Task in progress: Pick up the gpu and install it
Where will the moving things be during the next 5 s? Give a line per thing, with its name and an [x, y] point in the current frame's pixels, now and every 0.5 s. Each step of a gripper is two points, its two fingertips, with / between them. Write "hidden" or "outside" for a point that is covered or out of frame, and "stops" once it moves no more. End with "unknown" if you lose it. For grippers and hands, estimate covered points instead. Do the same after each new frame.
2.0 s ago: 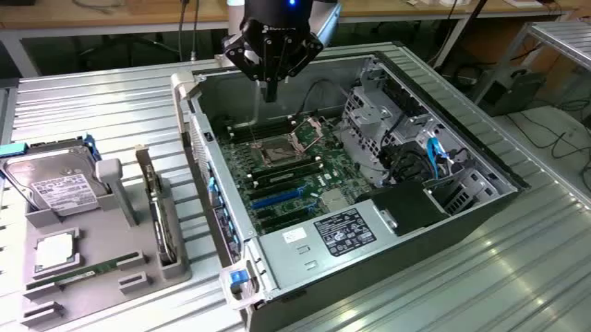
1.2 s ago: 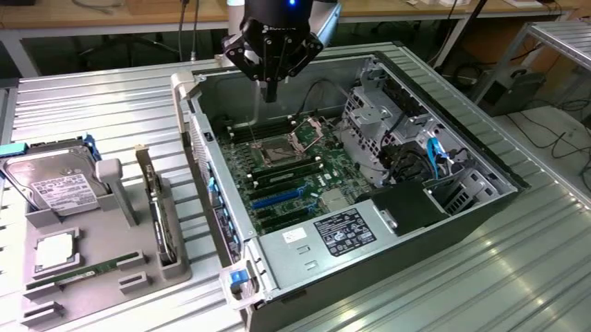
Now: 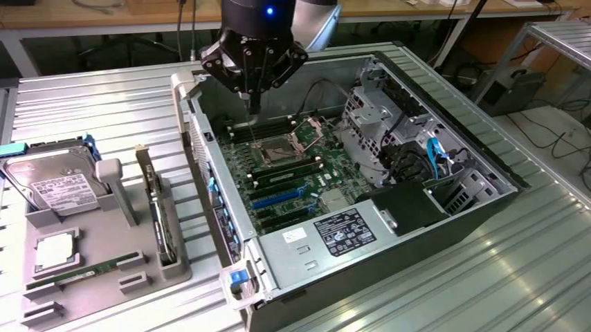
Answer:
gripper: [255, 109]/[255, 109] [242, 117]/[242, 117] [227, 126]/[227, 126] [214, 133]/[213, 134] [196, 142]/[196, 142] [175, 151]/[174, 151] [153, 162]/[152, 162] [145, 166]/[144, 166] stops

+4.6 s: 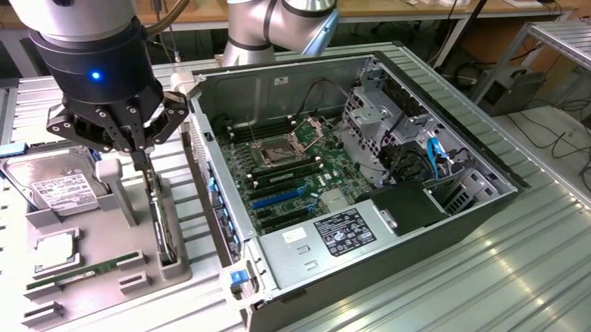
gripper: [145, 166]/[144, 166] [146, 166]/[142, 166] [157, 163]/[131, 168] [160, 166]/[132, 171] [160, 172]/[133, 177] [162, 178]/[135, 184] [163, 185]/[137, 190] [164, 190]/[138, 196] [165, 194]/[140, 200] [166, 198]/[141, 204] [166, 203]/[141, 209]

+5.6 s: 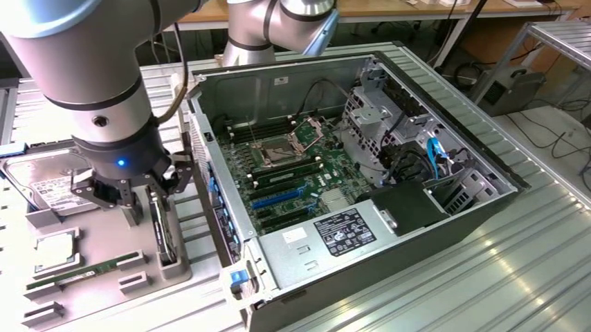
graphics card: [159, 212] [159, 212] [159, 212] [159, 212] [159, 212] [158, 213] [158, 213] [159, 213] [160, 213] [156, 206] [152, 198]
gripper: [167, 207]/[143, 213] [167, 209]/[144, 215] [168, 212]/[145, 217] [169, 215]/[146, 221] [169, 215]/[146, 221] [165, 217]/[151, 221] [164, 218]/[152, 220] [163, 217]/[152, 221] [163, 217]/[152, 221] [162, 213]/[150, 217] [158, 203]/[146, 207]

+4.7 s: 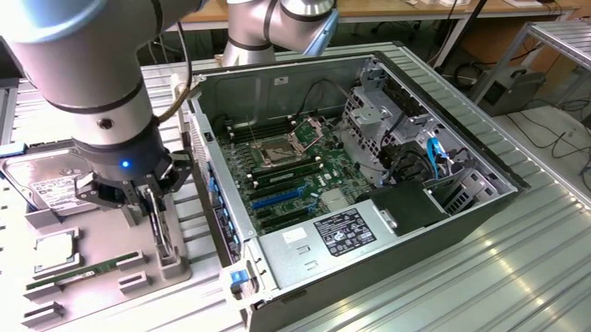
graphics card: [154, 204] [150, 195] [150, 184] [155, 173] [160, 161] [165, 150] [170, 138] [194, 127] [218, 121] [242, 119] [265, 120]
gripper: [161, 209]/[149, 213] [157, 199]/[145, 203] [154, 189]/[141, 192] [153, 177]/[139, 181] [155, 166]/[140, 170] [163, 155]/[148, 159] [177, 142]/[161, 145] [198, 123]/[182, 127] [223, 113]/[208, 116] [246, 109]/[231, 112] [269, 110]/[256, 112]

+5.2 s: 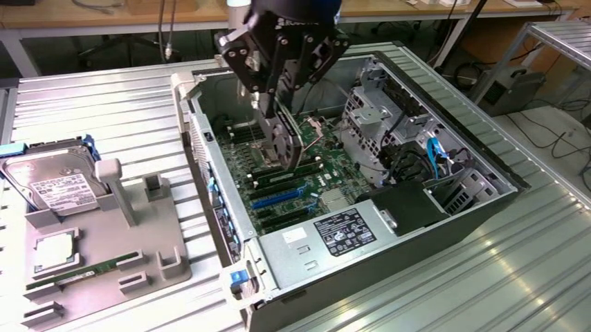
graphics card: [274, 120] [289, 119] [303, 117] [316, 113] stops
gripper: [278, 111]/[265, 113] [298, 113]/[285, 116] [313, 113]/[302, 115] [324, 110]/[314, 112] [331, 113]/[321, 115] stops

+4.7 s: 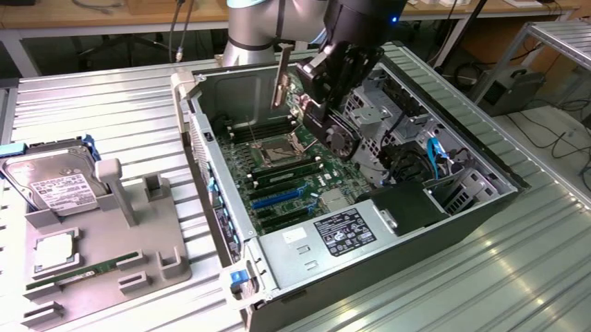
graphics card: [318, 114] [316, 115] [314, 116] [312, 119] [310, 121] [309, 123] [308, 126] [308, 128] [307, 130] [306, 133] [305, 140]
gripper: [328, 113]/[320, 117] [327, 114]/[320, 118] [326, 114]/[320, 120] [325, 116]/[320, 122] [324, 117]/[321, 124] [323, 118]/[322, 126] [322, 120]/[322, 128] [322, 121]/[323, 129] [321, 122]/[323, 130] [321, 124]/[324, 133] [319, 128]/[323, 136]

